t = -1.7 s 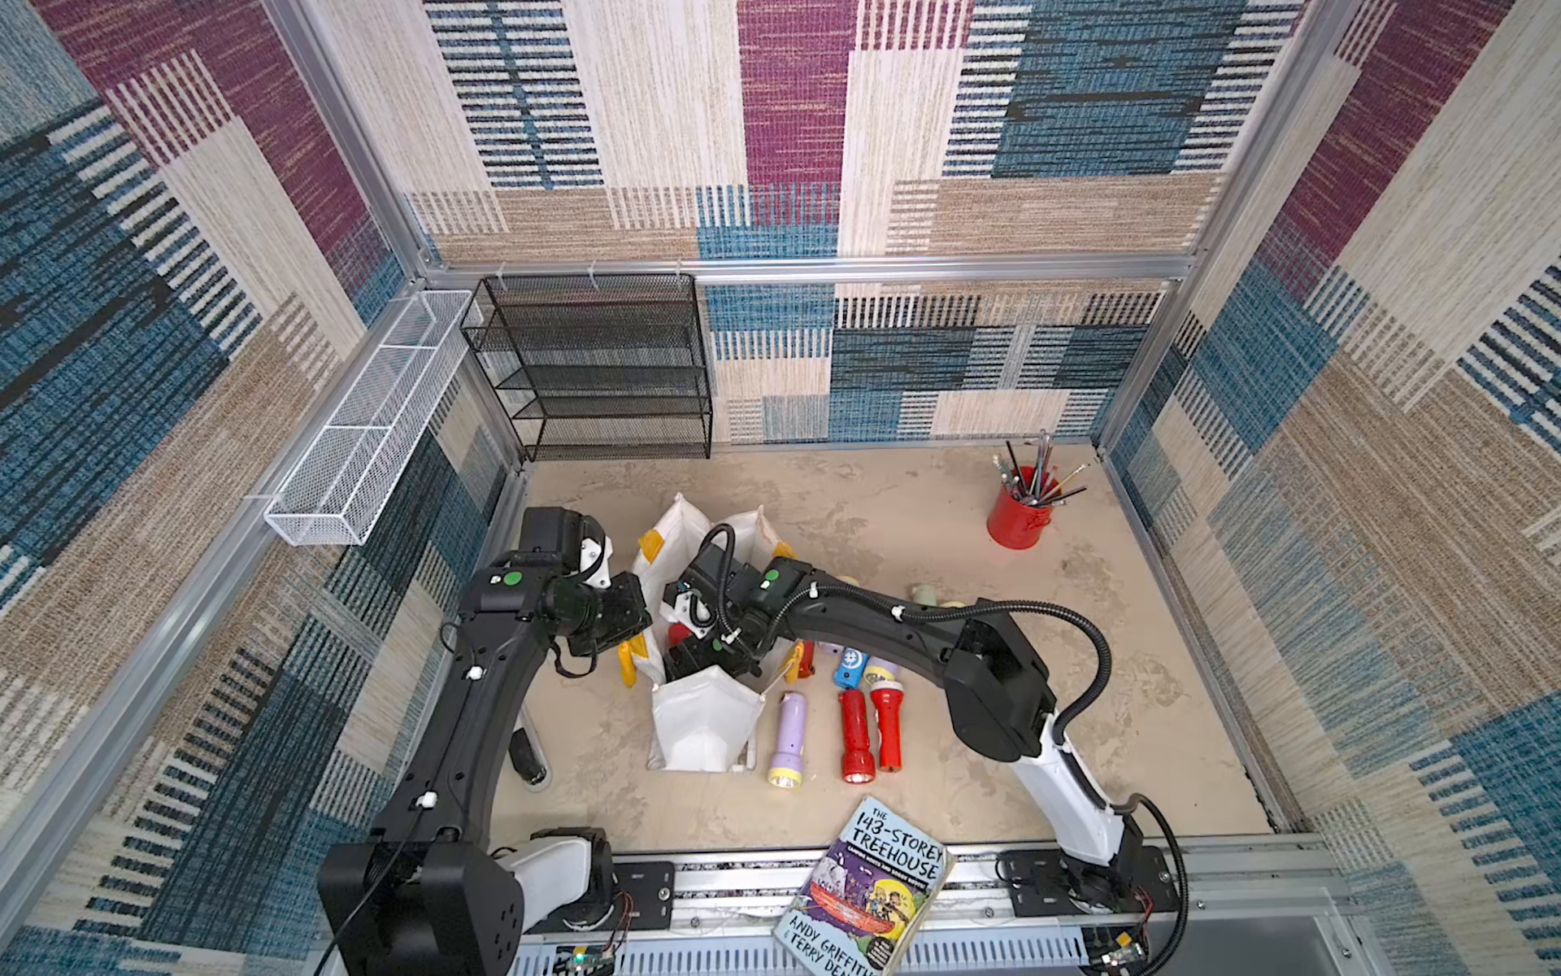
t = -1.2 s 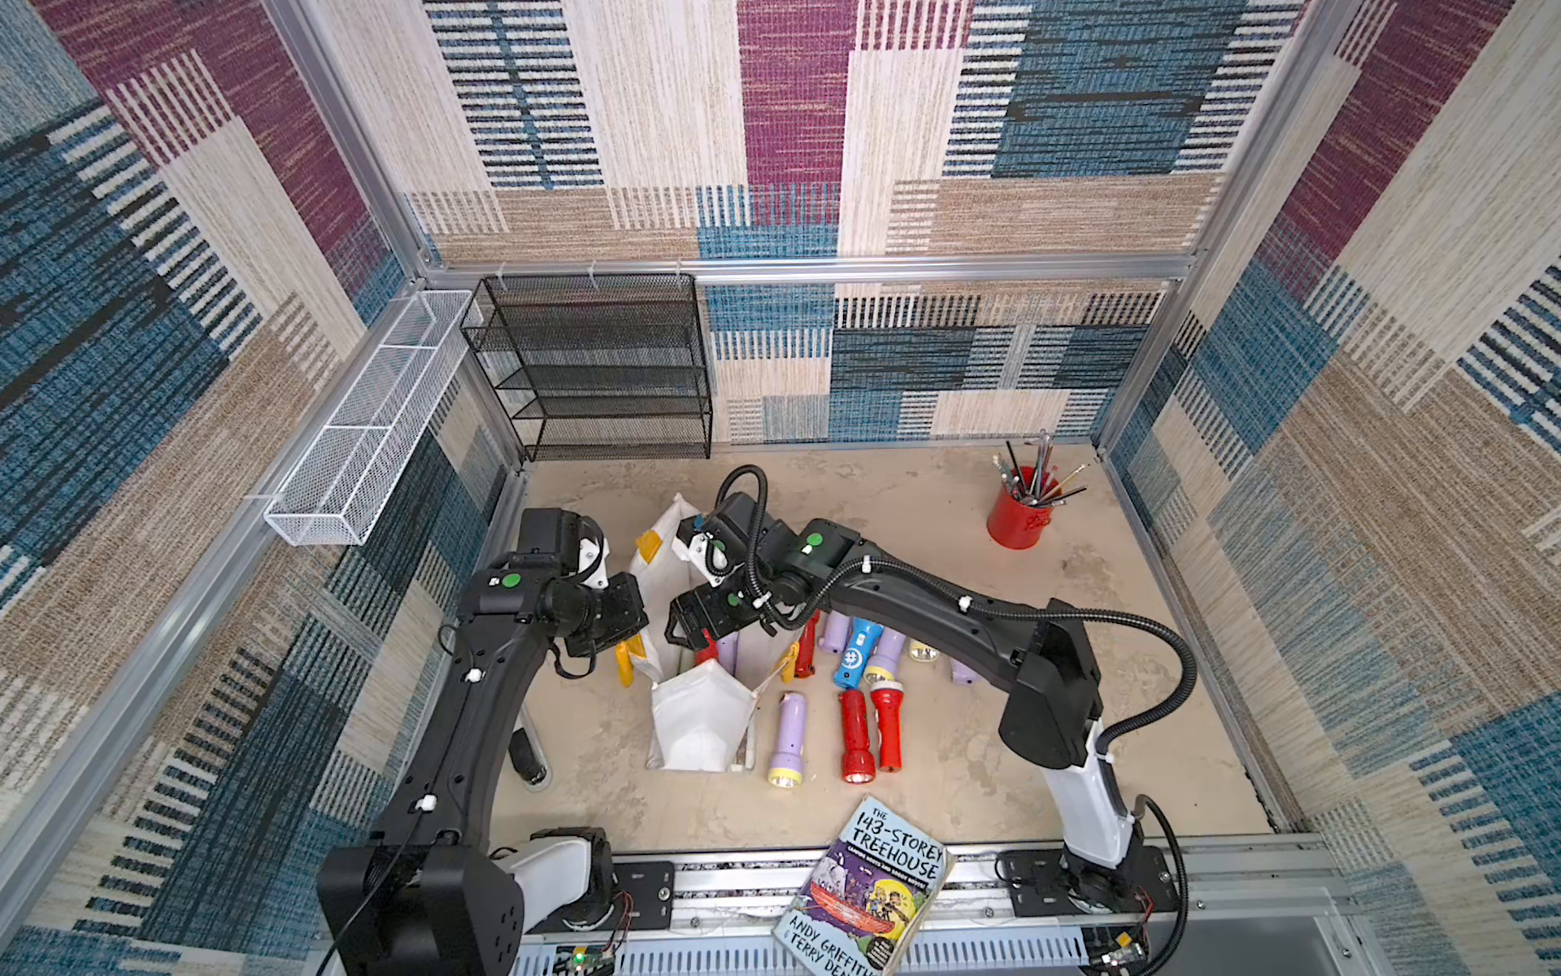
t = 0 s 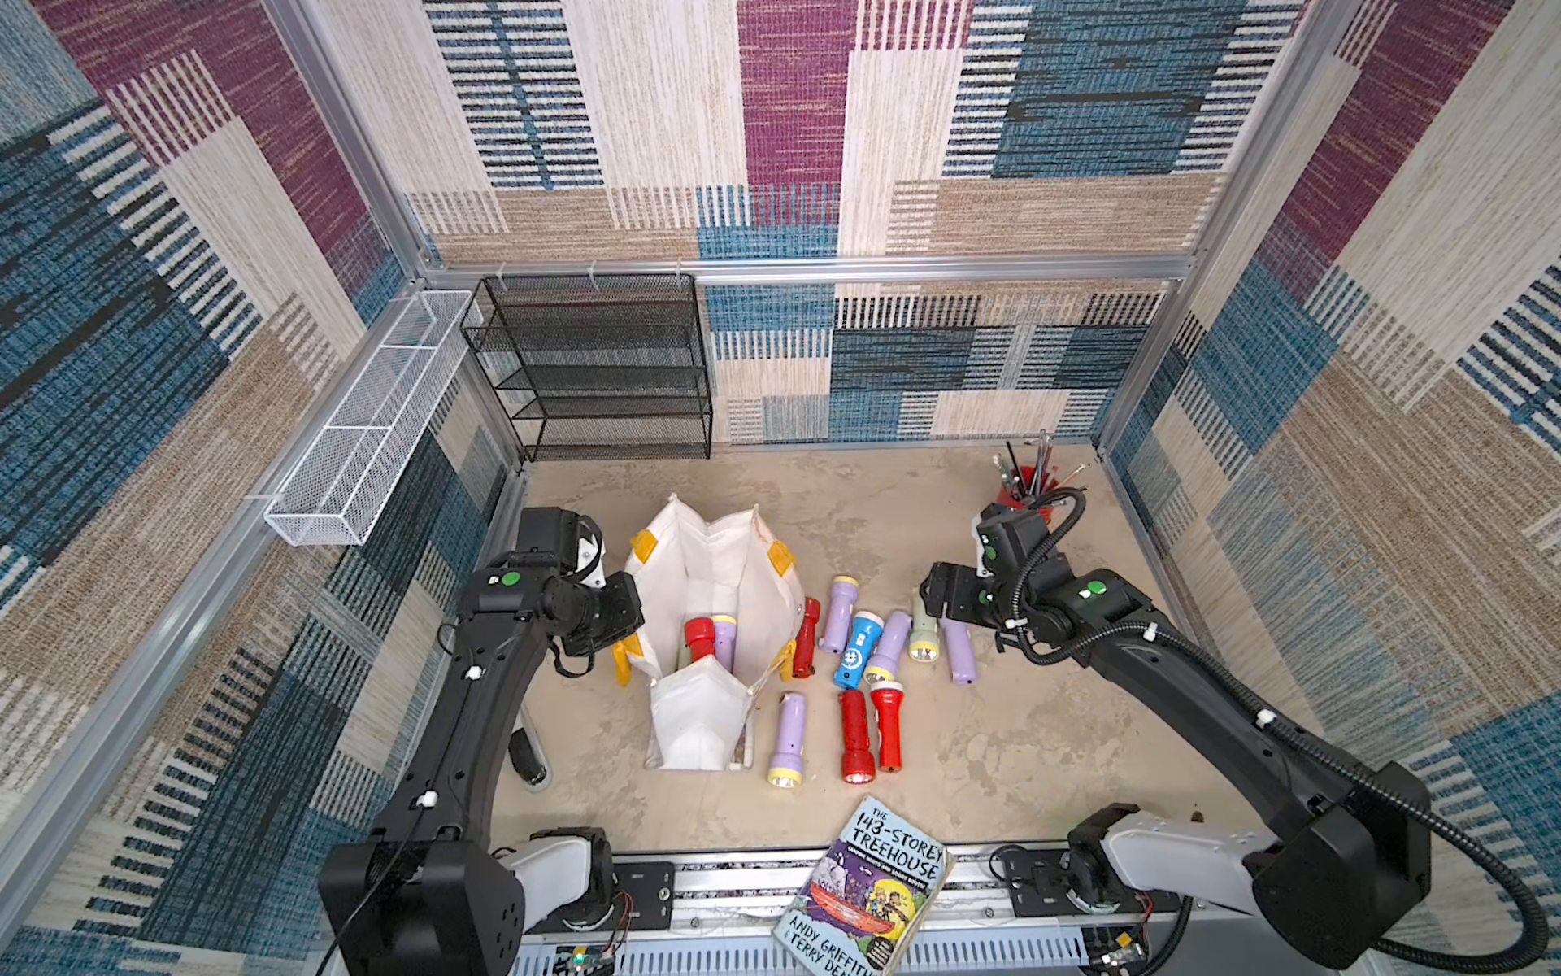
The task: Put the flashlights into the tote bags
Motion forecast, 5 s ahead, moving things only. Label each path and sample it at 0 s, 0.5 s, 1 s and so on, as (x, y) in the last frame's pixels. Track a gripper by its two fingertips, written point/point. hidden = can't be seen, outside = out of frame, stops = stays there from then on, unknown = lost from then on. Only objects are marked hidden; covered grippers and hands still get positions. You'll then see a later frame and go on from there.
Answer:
purple flashlight: (959, 642) (959, 642) (959, 642) (960, 642) (962, 642) (966, 642) (969, 642) (971, 624) (951, 557) (853, 575) (754, 592)
robot's right gripper: (921, 589)/(977, 600) (953, 621)/(1008, 638) (949, 649)/(997, 662) (948, 650)/(989, 657) (951, 657)/(981, 661) (959, 644)/(983, 647) (958, 657)/(988, 661) (960, 660)/(983, 662) (939, 553)/(961, 557) (798, 516)/(817, 514) (687, 592)/(705, 586)

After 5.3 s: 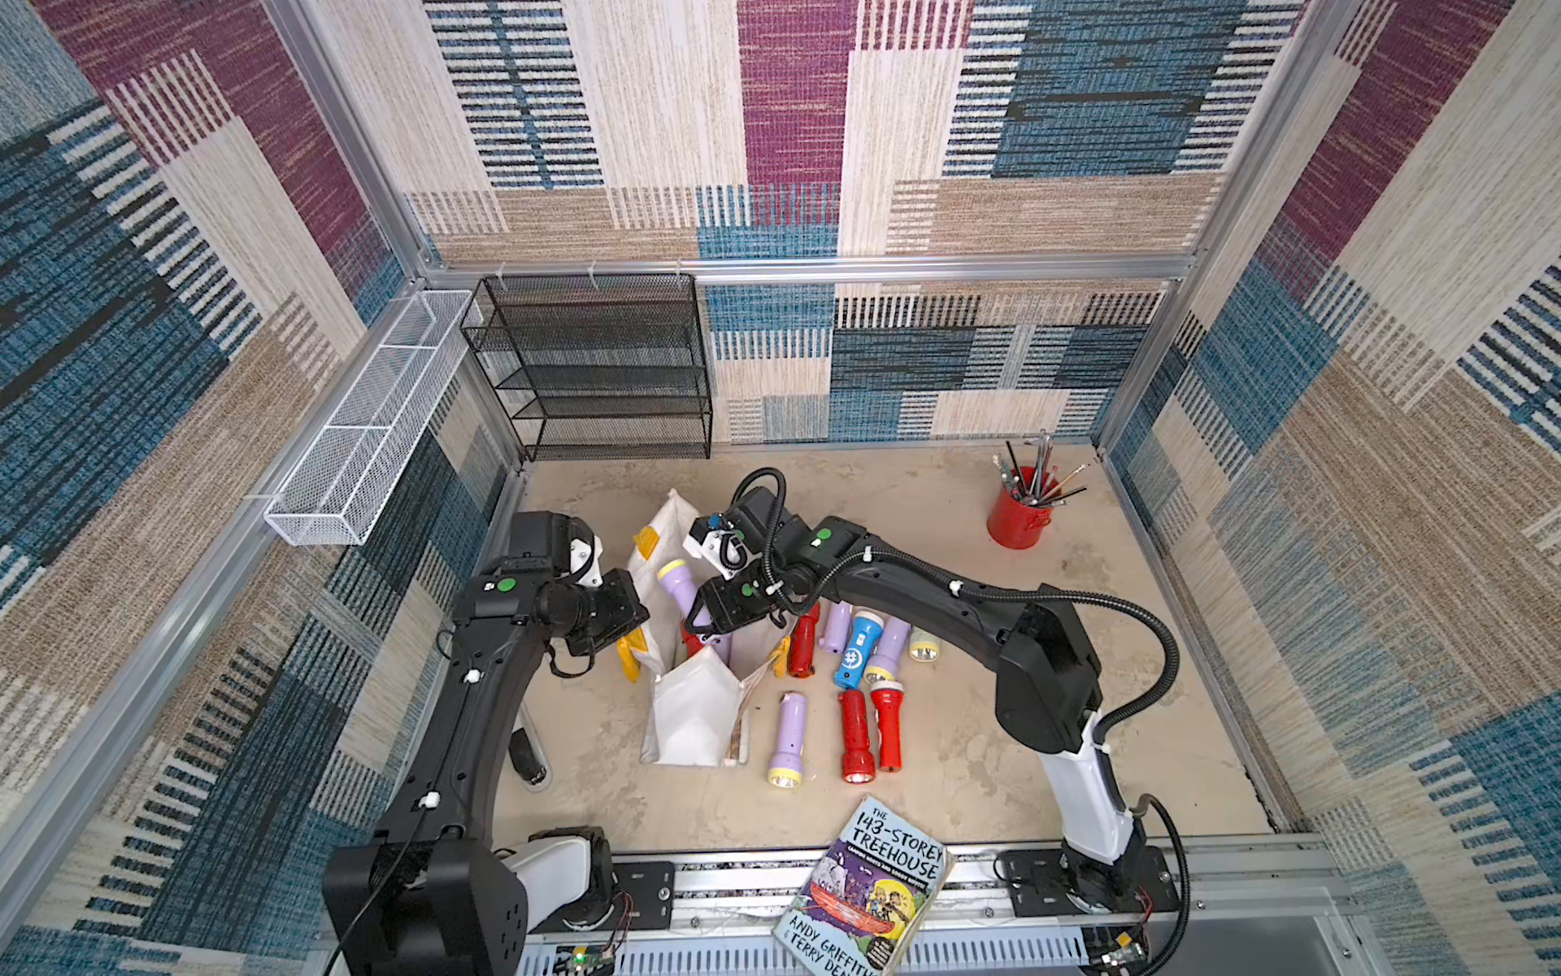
purple flashlight: (695, 603) (698, 634) (710, 642) hidden (732, 661) stops
robot's right gripper: (687, 628)/(704, 622) (695, 667)/(712, 661) (696, 681)/(717, 675) (691, 676)/(722, 664) (701, 626)/(734, 606) (797, 587)/(839, 574) (877, 639)/(920, 637) (875, 709)/(916, 712) (879, 748)/(919, 750) (879, 751)/(916, 750) (896, 759)/(918, 757)

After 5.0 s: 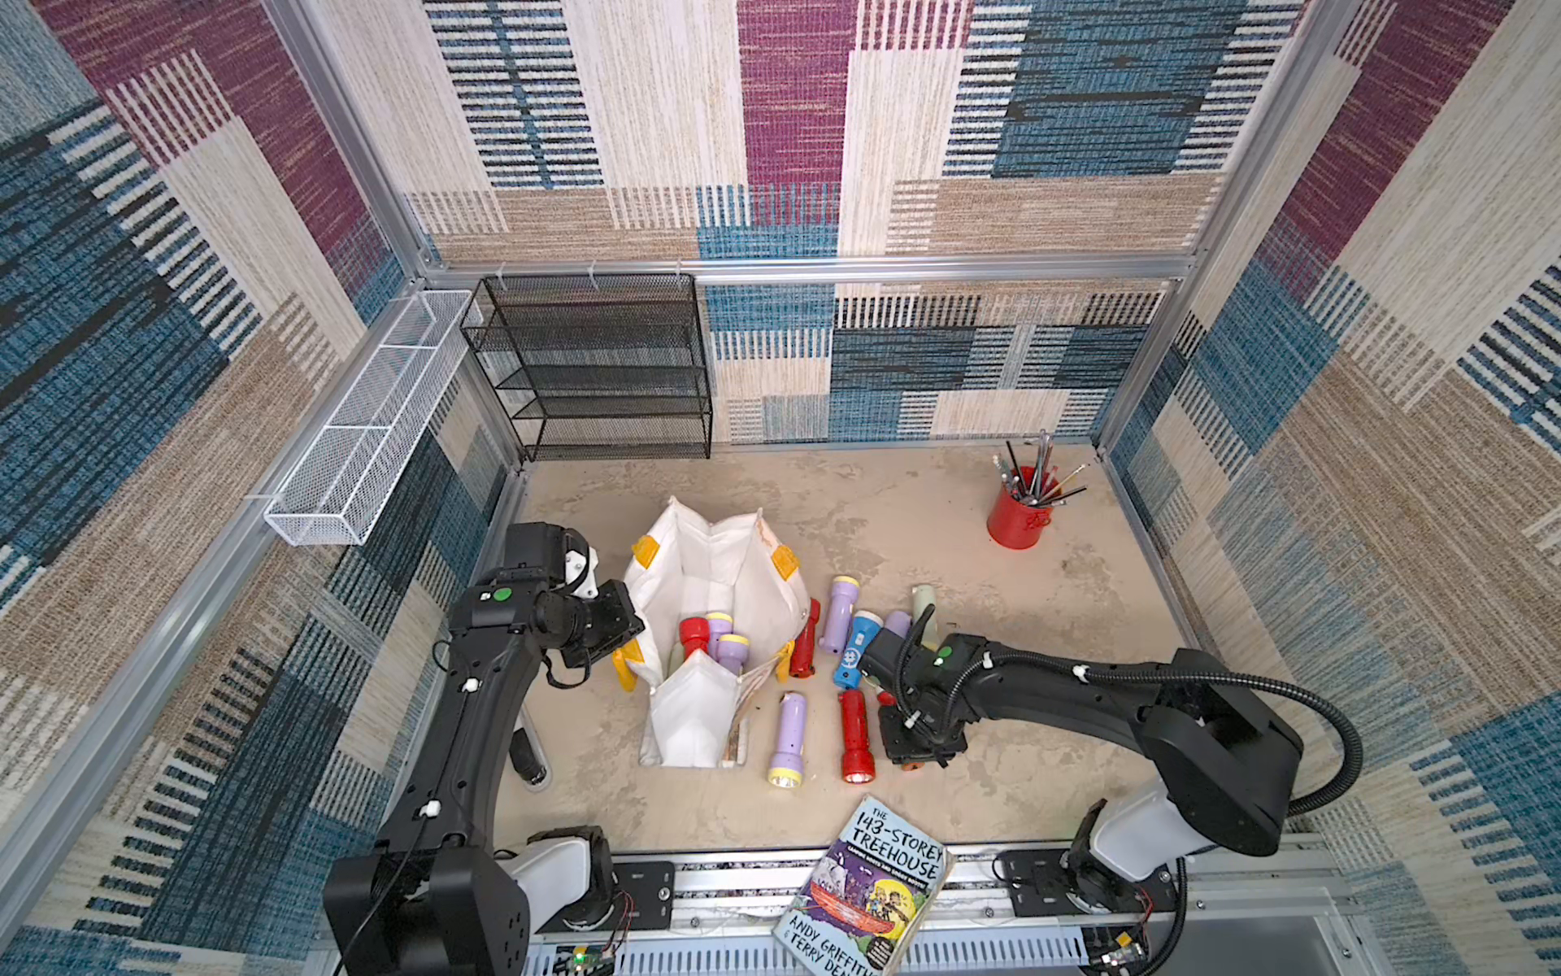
red flashlight with white rim: (898, 725) hidden hidden (777, 518) (688, 596) (691, 650) (696, 661) (701, 671) (711, 665) stops
robot's right gripper: (894, 759)/(918, 757) (908, 745)/(928, 743) (875, 634)/(896, 633) (756, 541)/(775, 537) (679, 624)/(697, 616) (687, 692)/(703, 684) (693, 708)/(709, 701) (700, 716)/(720, 709) (711, 704)/(744, 690) (689, 679)/(730, 657) (716, 619)/(757, 597)

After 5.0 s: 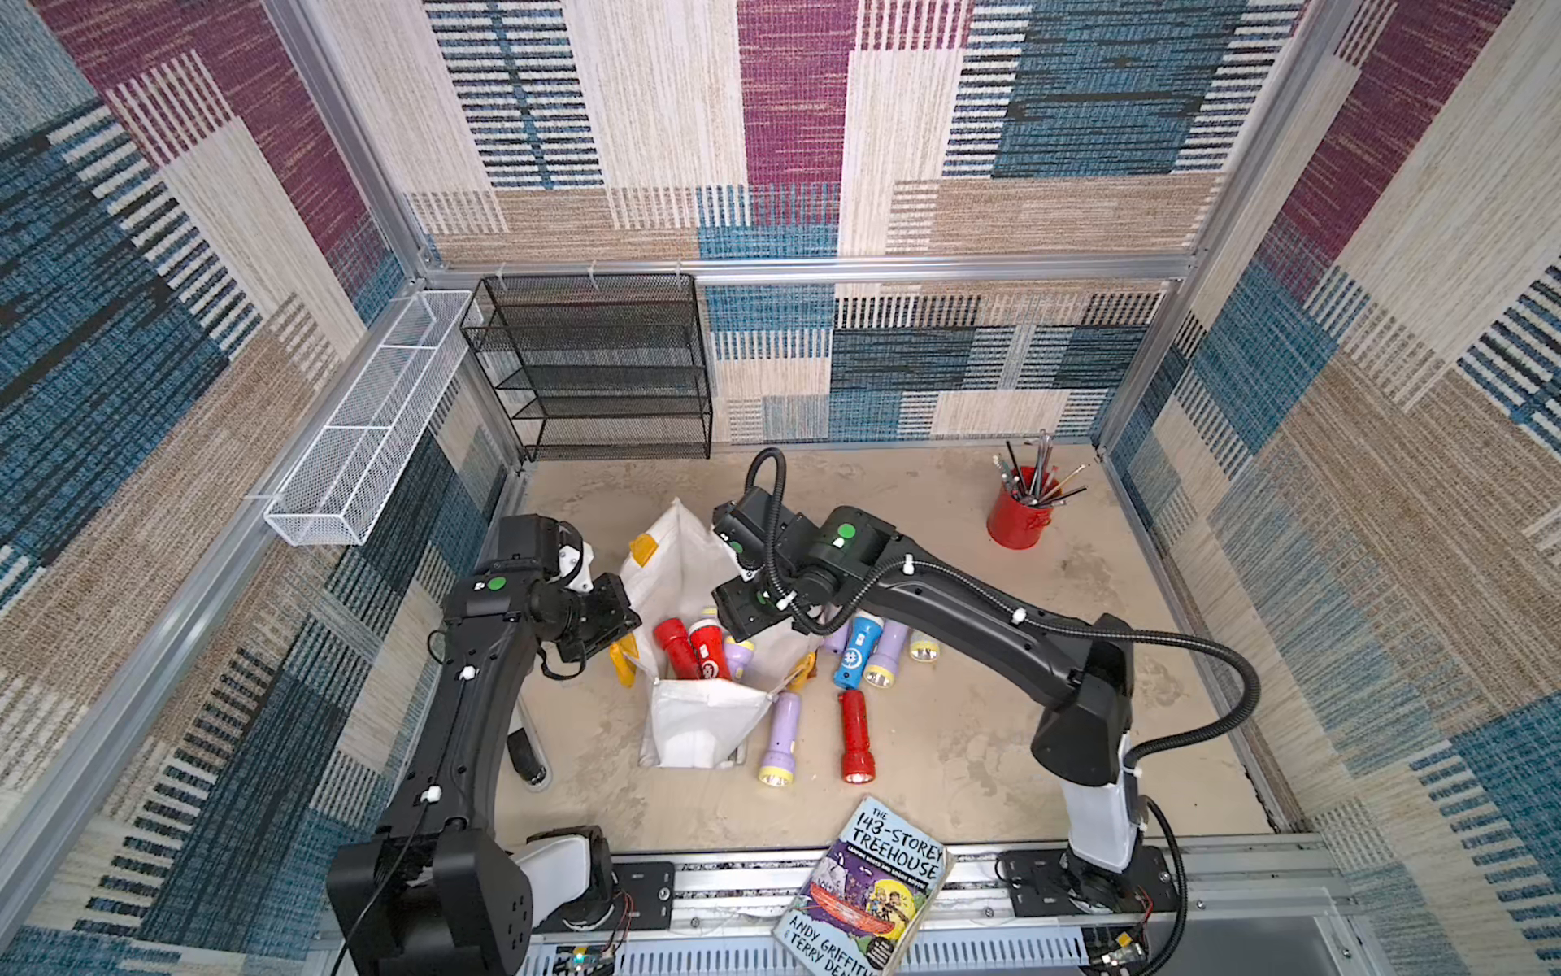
white tote bag with yellow handles: (712, 634) (708, 636) (698, 641) (690, 642) stops
red flashlight: (856, 737) (856, 737) (856, 737) (856, 737) (856, 737) (856, 737) (856, 737) (856, 737) (842, 706) (802, 597) (713, 573)
robot's left gripper: (636, 622)/(638, 621) (624, 624)/(626, 623) (602, 641)/(604, 640) (590, 658)/(592, 656) (591, 660)/(593, 658) (595, 657)/(597, 656) (599, 658)/(600, 656) stops
robot's right gripper: (723, 617)/(764, 596) (819, 616)/(862, 608) (820, 612)/(862, 608) (857, 697)/(897, 696) (851, 727)/(892, 730) (839, 724)/(880, 724) (834, 722)/(870, 720) (839, 715)/(865, 712) (825, 692)/(848, 690) (788, 568)/(814, 566) (670, 521)/(693, 515)

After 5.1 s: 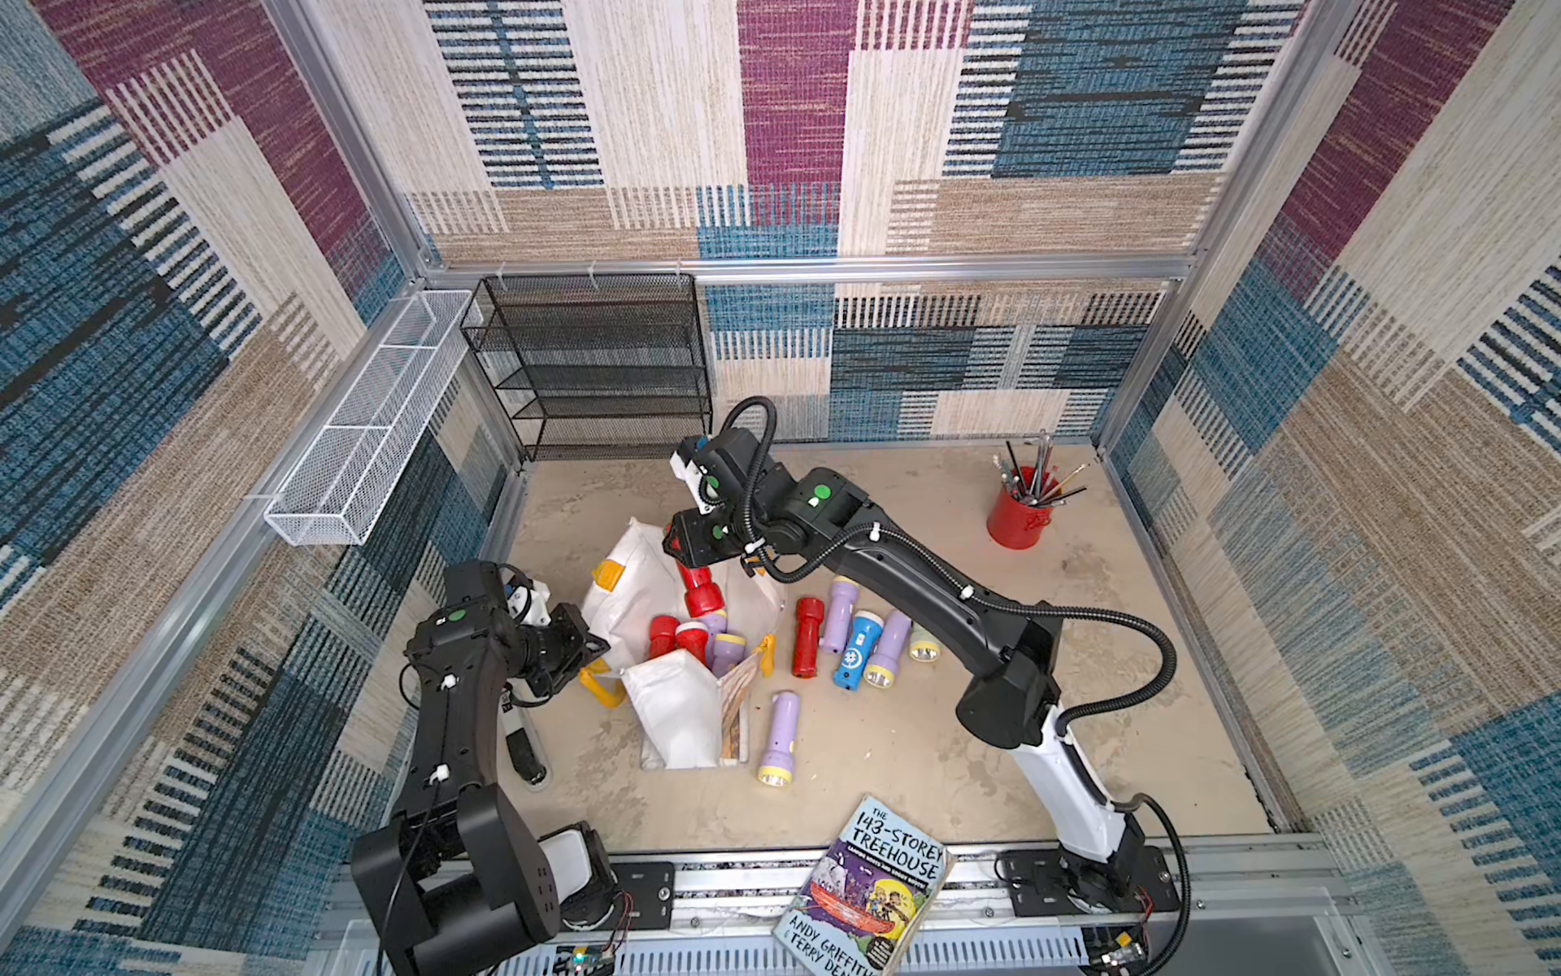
red flashlight: (693, 573) (680, 615) (680, 646) (682, 660) stops
robot's right gripper: (665, 545)/(688, 539) (634, 614)/(654, 606) (643, 639)/(663, 634) (639, 646)/(677, 639) (636, 608)/(676, 595) (708, 587)/(751, 573) (798, 618)/(847, 612) (826, 674)/(873, 677) (811, 708)/(857, 712) (780, 730)/(824, 729) (770, 730)/(811, 728)

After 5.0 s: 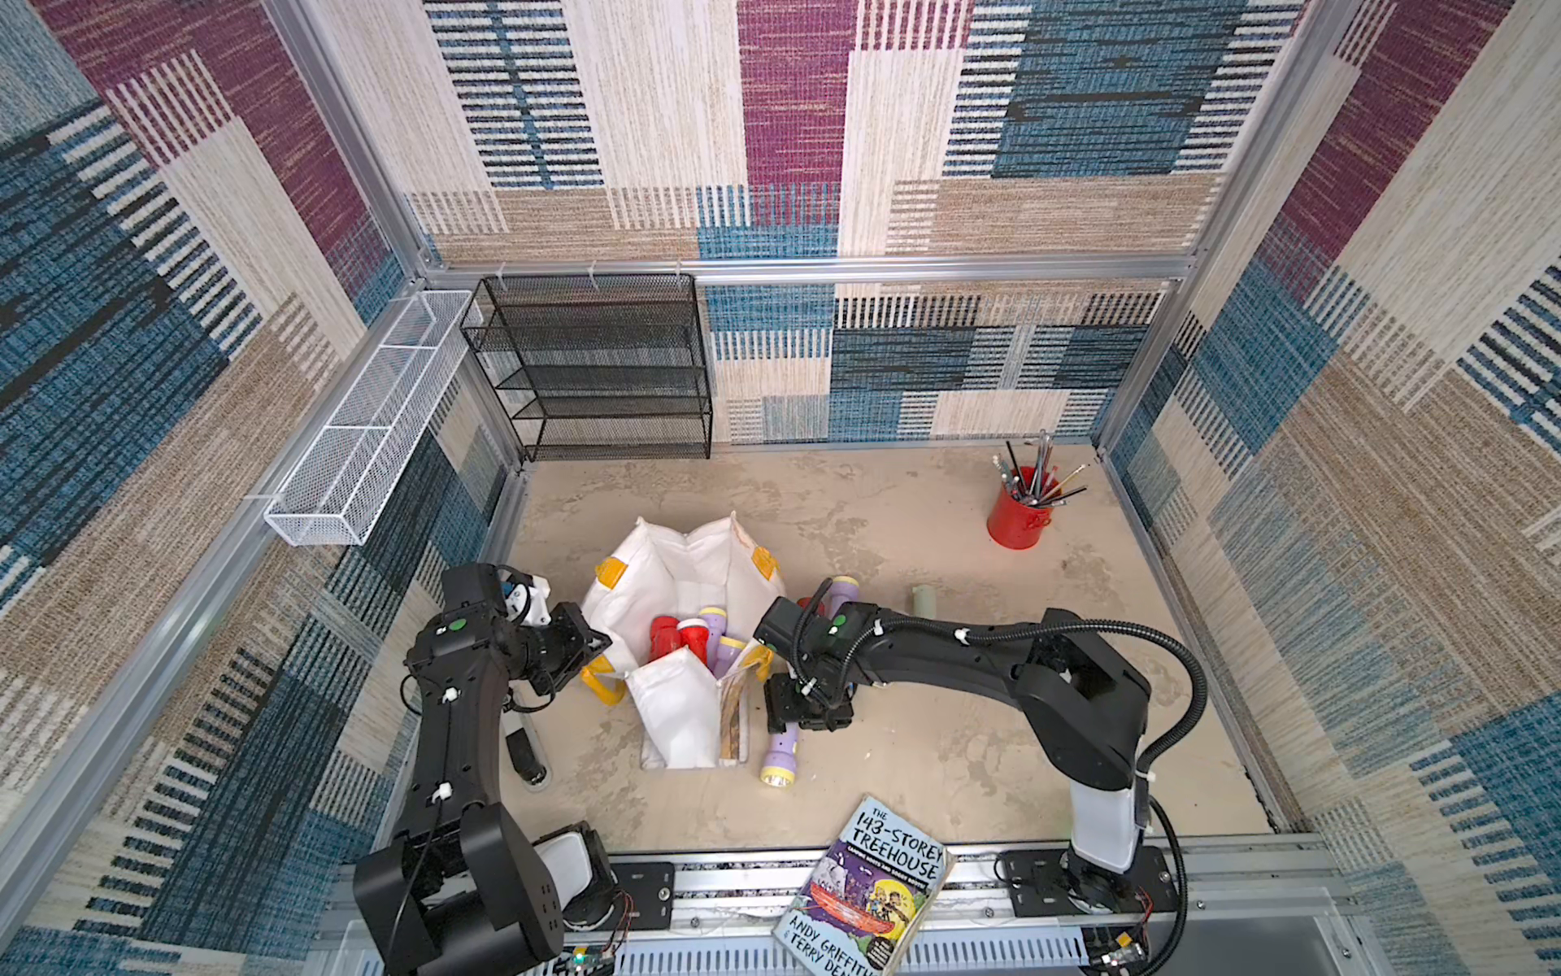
purple flashlight with yellow rim: (783, 737) (790, 739) (797, 739) (807, 733) (821, 688) (838, 588) (759, 539) (697, 569) (695, 619) (710, 639) hidden
robot's right gripper: (770, 730)/(811, 728) (775, 733)/(809, 730) (785, 737)/(812, 733) (796, 727)/(819, 723) (808, 685)/(833, 681) (840, 575)/(867, 574) (720, 489)/(744, 487) (665, 559)/(686, 553) (669, 614)/(691, 607) (695, 641)/(717, 637) (704, 648)/(733, 643)

